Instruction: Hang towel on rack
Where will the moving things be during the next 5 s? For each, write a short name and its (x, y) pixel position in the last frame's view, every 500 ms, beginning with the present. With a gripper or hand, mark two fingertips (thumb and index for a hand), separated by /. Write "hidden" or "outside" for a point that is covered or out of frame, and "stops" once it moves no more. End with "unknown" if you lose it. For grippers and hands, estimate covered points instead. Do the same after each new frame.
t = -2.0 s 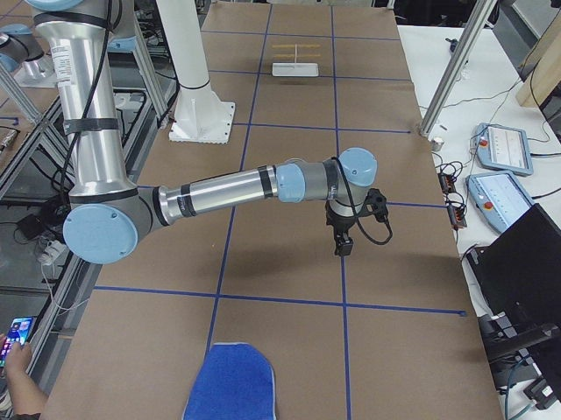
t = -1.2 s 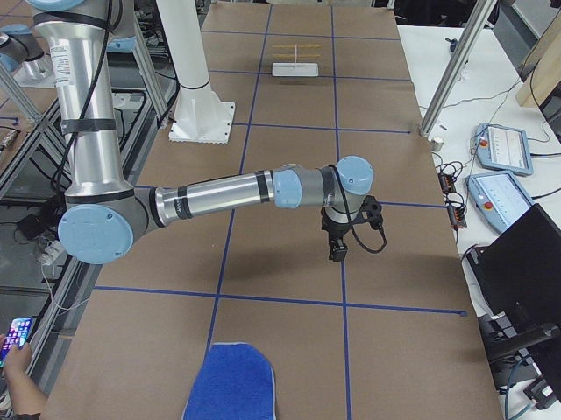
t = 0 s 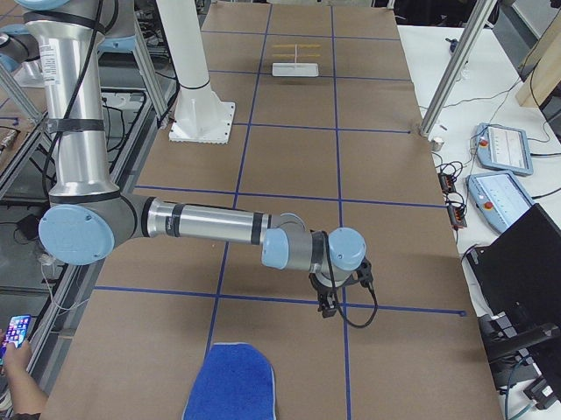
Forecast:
blue towel: (231, 390) (231, 390) (231, 390) (231, 390) (231, 390) (231, 390) (231, 390) (252, 375) (305, 336) (352, 293) (337, 214)
human hand: (10, 343)/(27, 341) (8, 345)/(26, 342) (6, 346)/(24, 342) (5, 348)/(24, 342) (4, 348)/(23, 343) (4, 348)/(23, 343) (4, 348)/(23, 343) (3, 350)/(22, 343) (2, 354)/(22, 343) stops
robot's left gripper: outside/(316, 4) outside/(316, 4) (318, 0)/(316, 5) (318, 0)/(316, 5) (318, 1)/(316, 6) (317, 1)/(315, 6) (317, 1)/(315, 6) (317, 1)/(315, 6) (320, 0)/(317, 5) outside/(326, 2) (338, 5)/(341, 6)
robot's right gripper: (312, 278)/(321, 308) (296, 329)/(305, 363) (268, 370)/(275, 406) (257, 390)/outside (262, 397)/outside (263, 401)/outside (261, 403)/outside (276, 409)/(276, 410) (328, 357)/(328, 358) (363, 255)/(363, 256) (348, 154)/(348, 154)

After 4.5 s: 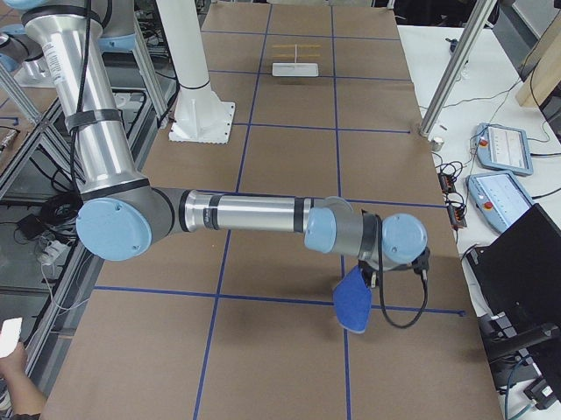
blue towel: (353, 299) (338, 221) (324, 142) (318, 112) (317, 102) (316, 93) (310, 88) stops
human hand: (2, 358)/(21, 343) (2, 355)/(21, 343) (2, 353)/(20, 343) (4, 350)/(20, 344) (7, 348)/(21, 345) (10, 345)/(21, 347) (14, 342)/(23, 349) (9, 351)/(22, 348) (3, 359)/(21, 348) (3, 359)/(20, 347) (6, 355)/(21, 347)
robot's left gripper: outside/(325, 3) (337, 4)/(340, 5) (345, 16)/(351, 15) (336, 36)/(346, 36) (326, 51)/(340, 50) (318, 59)/(333, 58) (314, 63)/(328, 63) (312, 66)/(326, 66) (312, 68)/(326, 67) (311, 72)/(323, 71) (312, 73)/(322, 72)
robot's right gripper: (362, 264)/(362, 265) (350, 161)/(350, 162) (329, 103)/(329, 103) (318, 85)/(319, 86) (316, 77)/(316, 77) (314, 69)/(315, 69) (308, 64)/(308, 64) (307, 64)/(307, 65) (310, 65)/(310, 65) (309, 63)/(309, 64) (306, 62)/(306, 62)

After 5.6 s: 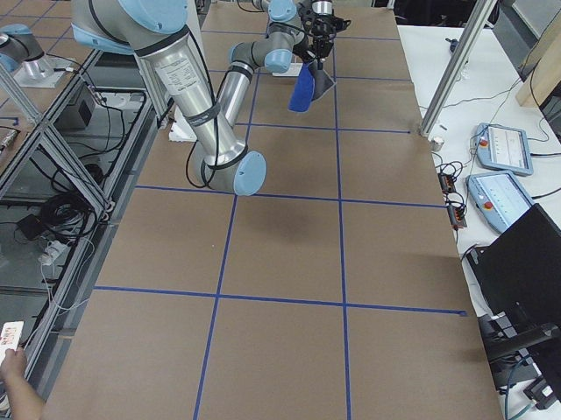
blue towel: (310, 87) (312, 84) (313, 81) (313, 73) (313, 59) (313, 49) (313, 46) (311, 45) (309, 46) (309, 56) (309, 56)
human hand: (10, 350)/(21, 347) (10, 350)/(21, 348) (10, 350)/(21, 348) (9, 351)/(21, 348) (8, 352)/(22, 348) (10, 352)/(22, 348) (11, 351)/(22, 348) (9, 352)/(22, 348) (6, 355)/(22, 348) (1, 362)/(20, 347) (4, 356)/(21, 347)
robot's left gripper: (318, 72)/(318, 72) (322, 68)/(322, 68) (324, 61)/(324, 61) (311, 52)/(311, 52) (309, 37)/(309, 37) (313, 28)/(313, 28) (312, 27)/(312, 27) (306, 26)/(306, 26) (304, 26)/(304, 25) (302, 20)/(311, 17) (313, 5)/(317, 6)
robot's right gripper: (306, 62)/(306, 62) (305, 64)/(312, 68) (299, 74)/(316, 86) (308, 102)/(322, 116) (310, 112)/(321, 128) (314, 120)/(323, 137) (317, 125)/(325, 142) (319, 136)/(326, 152) (319, 146)/(325, 163) (320, 166)/(326, 184) (330, 209)/(337, 232)

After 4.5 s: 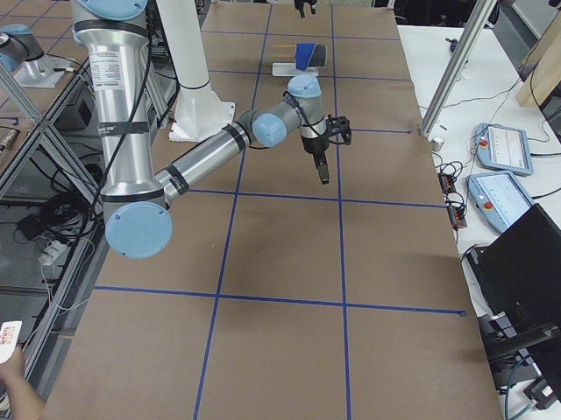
human hand: (1, 362)/(20, 347) (4, 356)/(21, 347) (7, 350)/(22, 347) (2, 352)/(23, 347) (2, 353)/(23, 348) (2, 354)/(23, 348) (3, 352)/(22, 348) (4, 350)/(21, 347) (5, 351)/(21, 348) (5, 354)/(20, 348) (5, 356)/(20, 349)
robot's left gripper: (301, 21)/(310, 18) (312, 6)/(317, 6) outside/(318, 8) outside/(317, 7) outside stops
robot's right gripper: (320, 163)/(325, 182) (329, 204)/(336, 227) (331, 245)/(340, 272) (334, 265)/(341, 293) (342, 248)/(349, 275) (341, 231)/(348, 259) (338, 229)/(345, 257) (336, 223)/(343, 250) (334, 216)/(342, 243) stops

